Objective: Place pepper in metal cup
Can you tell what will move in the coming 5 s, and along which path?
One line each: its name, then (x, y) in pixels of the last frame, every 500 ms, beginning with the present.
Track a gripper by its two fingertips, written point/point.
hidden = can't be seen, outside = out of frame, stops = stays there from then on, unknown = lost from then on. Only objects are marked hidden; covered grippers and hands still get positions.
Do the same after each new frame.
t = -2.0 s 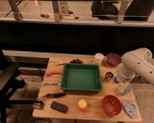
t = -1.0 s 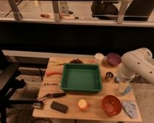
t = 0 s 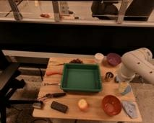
robot's right gripper: (120, 90)/(116, 73) (120, 90)/(116, 73) (120, 90)/(116, 73) (117, 92)/(112, 74) (113, 94)/(108, 76) (106, 96)/(101, 78) (102, 94)/(98, 81) (96, 93)/(93, 85) (88, 87)/(87, 86) (80, 86)/(80, 85) (78, 85)/(78, 84)

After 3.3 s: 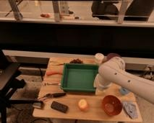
robot's right gripper: (98, 95)/(94, 83) (90, 88)/(89, 85) (84, 86)/(84, 85) (79, 85)/(79, 84) (74, 85)/(74, 84) (72, 85)/(72, 84) (69, 85)/(69, 84) (67, 84)/(67, 83) (66, 83)/(66, 82) (65, 81)/(65, 80) (64, 80)/(64, 79)

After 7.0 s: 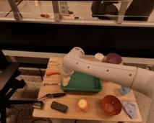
robot's right gripper: (64, 84)/(57, 68) (58, 81)/(51, 66) (56, 80)/(49, 65) (52, 79)/(45, 66) (49, 79)/(43, 66) (50, 79)/(43, 67) (52, 78)/(46, 66) (54, 77)/(48, 66) (52, 78)/(46, 67) (53, 78)/(48, 67) (54, 78)/(50, 68)

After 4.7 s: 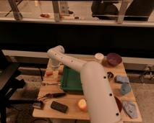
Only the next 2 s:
robot's right gripper: (54, 78)/(49, 67) (54, 78)/(50, 68) (54, 78)/(50, 69) (54, 76)/(51, 70) (54, 76)/(52, 71)

